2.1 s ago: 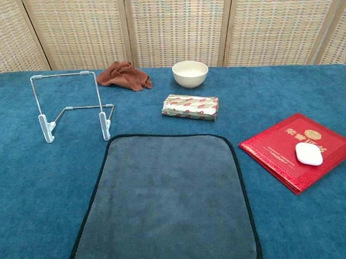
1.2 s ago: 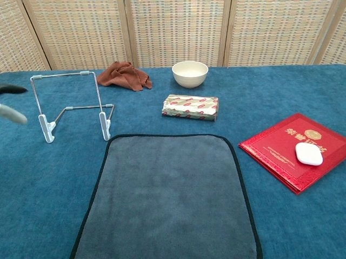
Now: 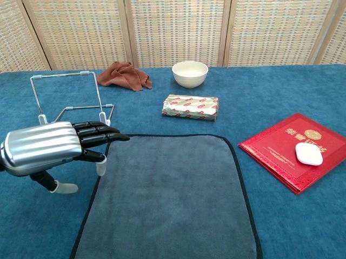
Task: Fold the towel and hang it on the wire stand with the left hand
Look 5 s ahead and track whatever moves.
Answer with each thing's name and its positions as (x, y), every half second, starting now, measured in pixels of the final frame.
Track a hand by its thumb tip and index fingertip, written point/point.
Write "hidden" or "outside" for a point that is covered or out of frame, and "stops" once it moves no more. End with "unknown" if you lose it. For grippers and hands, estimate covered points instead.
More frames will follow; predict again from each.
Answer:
grey and blue towel: (168, 200) (168, 200) (168, 200) (168, 200) (168, 200) (170, 200) (175, 199) (186, 199) (192, 198) (199, 197) (201, 197)
left robot hand: (77, 188)/(101, 175) (88, 190)/(110, 177) (97, 190)/(117, 179) (105, 180)/(118, 176) (107, 178)/(118, 176) (114, 174)/(118, 175) (135, 168)/(139, 169) (168, 168)/(171, 170) (191, 173)/(194, 174) (208, 179)/(211, 180) (213, 183)/(229, 179)

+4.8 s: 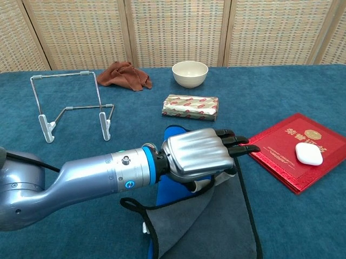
left robot hand: (212, 183)/(215, 184) (214, 183)/(250, 172) (208, 166)/(267, 128) (141, 187)/(181, 167) (122, 210)/(153, 199) (135, 219)/(163, 210) (146, 218)/(162, 216) (152, 214)/(158, 216) (175, 218)/(180, 221) (208, 237)/(213, 241) (222, 233)/(304, 216)

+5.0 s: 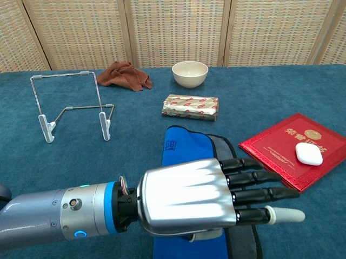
left robot hand: (222, 233)/(304, 216) (207, 158)/(263, 112) (172, 123)/(204, 81) (176, 123)/(199, 83) (169, 144)/(195, 103) (174, 142)/(193, 113) (173, 139)/(191, 113) (172, 139)/(189, 114) (174, 141)/(190, 122) (175, 141)/(181, 132) (176, 145)/(179, 137)

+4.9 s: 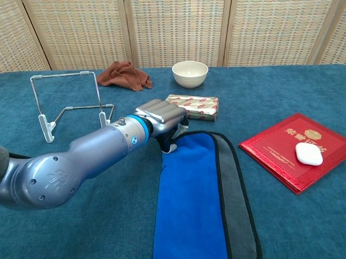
grey and blue towel: (203, 199) (203, 197) (200, 188) (183, 139) (143, 83) (95, 59) (67, 53) (58, 58) (54, 68) (57, 82) (59, 92)
left robot hand: (176, 146)/(179, 138) (176, 141)/(177, 134) (175, 121)/(176, 115) (161, 73)/(161, 66) (117, 22)/(117, 16) outside outside outside outside outside (1, 86)/(9, 70)

